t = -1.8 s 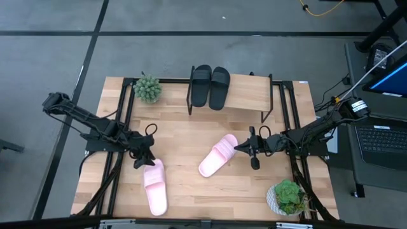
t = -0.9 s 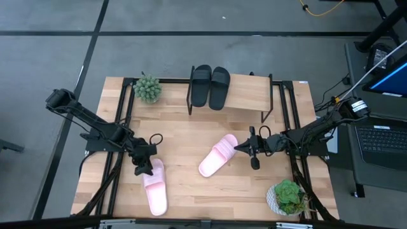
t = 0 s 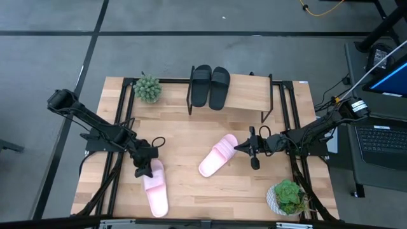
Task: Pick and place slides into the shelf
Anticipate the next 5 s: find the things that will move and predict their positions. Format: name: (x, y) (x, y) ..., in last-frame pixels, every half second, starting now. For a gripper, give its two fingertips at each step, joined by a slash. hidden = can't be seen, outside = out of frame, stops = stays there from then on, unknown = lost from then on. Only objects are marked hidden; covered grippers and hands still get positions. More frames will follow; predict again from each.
pink slide sandal: (156, 188) (164, 187) (182, 172) (190, 156) (198, 147) (204, 143) (204, 137) (204, 135) stops
robot's left gripper: (152, 176)/(152, 178) (159, 178)/(159, 178) (172, 165)/(172, 166) (179, 150)/(179, 150) (185, 143)/(185, 143) (193, 138)/(193, 138) (193, 131)/(193, 131) stops
robot's right gripper: (234, 149)/(234, 148) (234, 149)/(234, 148) (229, 154)/(229, 153) (228, 155)/(228, 155) (227, 153)/(226, 149) (228, 156)/(226, 150) (224, 157)/(222, 151) (228, 157)/(225, 151) (229, 156)/(227, 150) (231, 155)/(228, 149) (234, 155)/(231, 149)

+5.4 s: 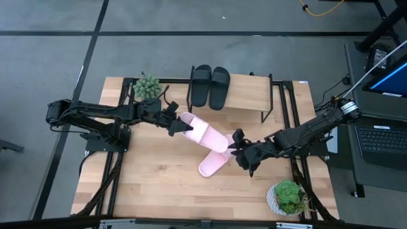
pink slide sandal: (204, 132) (204, 132) (204, 132) (205, 132) (208, 130) (211, 128) (210, 117) (212, 104) (233, 90) (246, 87) (244, 86)
robot's left gripper: (193, 128)/(193, 128) (193, 128)/(193, 128) (193, 128)/(193, 128) (193, 128)/(193, 128) (194, 119)/(194, 120) (192, 104)/(193, 106) (180, 102)/(179, 105) (181, 115)/(180, 119) (181, 120)/(181, 124) (184, 132)/(183, 136) (189, 137)/(188, 140)
robot's right gripper: (231, 153)/(228, 148) (226, 150)/(223, 146) (226, 150)/(224, 147) (225, 149)/(224, 149) (226, 149)/(226, 148) (227, 146)/(227, 145) (223, 143)/(222, 142) (224, 131)/(224, 130) (239, 115)/(239, 114) (247, 107)/(247, 107) (241, 104)/(241, 104)

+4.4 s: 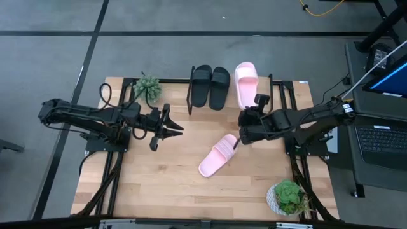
pink slide sandal: (247, 87) (245, 86) (241, 86) (238, 87) stops
robot's left gripper: (183, 130)/(182, 133) (188, 137)/(187, 140) (189, 137)/(188, 140) (189, 137)/(188, 140) (189, 137)/(188, 140) (189, 137)/(188, 140) (189, 137)/(188, 140) (189, 136)/(188, 140) (189, 137)/(188, 141) (186, 147)/(185, 150) (180, 159)/(179, 162)
robot's right gripper: (246, 109)/(246, 108) (242, 105)/(242, 104) (237, 105)/(237, 104) (234, 108)/(234, 107) (230, 107)/(230, 106) (229, 110)/(230, 105) (227, 108)/(228, 102) (226, 110)/(226, 109) (220, 139)/(220, 139) (211, 176)/(211, 176) (204, 182)/(204, 182)

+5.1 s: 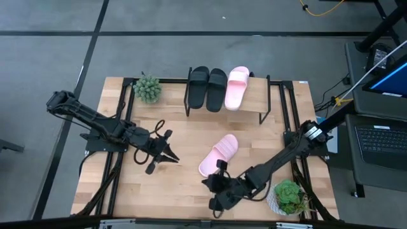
robot's right gripper: (202, 182)/(202, 182) (203, 176)/(203, 175) (201, 179)/(202, 173) (202, 179)/(203, 172) (203, 174)/(205, 167) (209, 172)/(210, 167) (215, 172)/(217, 168) (216, 171)/(216, 171) (213, 172)/(213, 172) (212, 176)/(212, 176) (210, 174)/(210, 174)

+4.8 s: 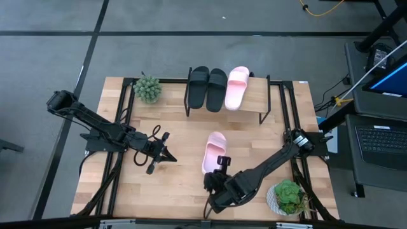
pink slide sandal: (214, 154) (213, 145) (212, 136) (214, 126) (216, 115) (226, 106) (244, 99) (252, 97) (256, 96) stops
robot's right gripper: (211, 174)/(211, 174) (206, 175)/(206, 175) (207, 163)/(207, 163) (215, 151)/(215, 151) (214, 141)/(214, 141) (217, 128)/(217, 128) (237, 120)/(237, 120) (250, 116)/(250, 116) (252, 114)/(252, 114) (253, 109)/(253, 109) (249, 109)/(249, 109)

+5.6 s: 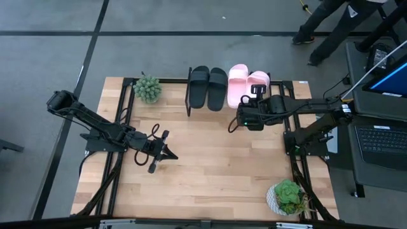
robot's right gripper: (249, 102)/(249, 102) (250, 99)/(250, 99) (250, 98)/(250, 98) (252, 95)/(252, 95) (249, 98)/(249, 98) (248, 106)/(248, 103) (247, 110)/(249, 106) (252, 101)/(253, 98) (260, 97)/(264, 92) (260, 94)/(266, 89) (264, 90)/(269, 86)

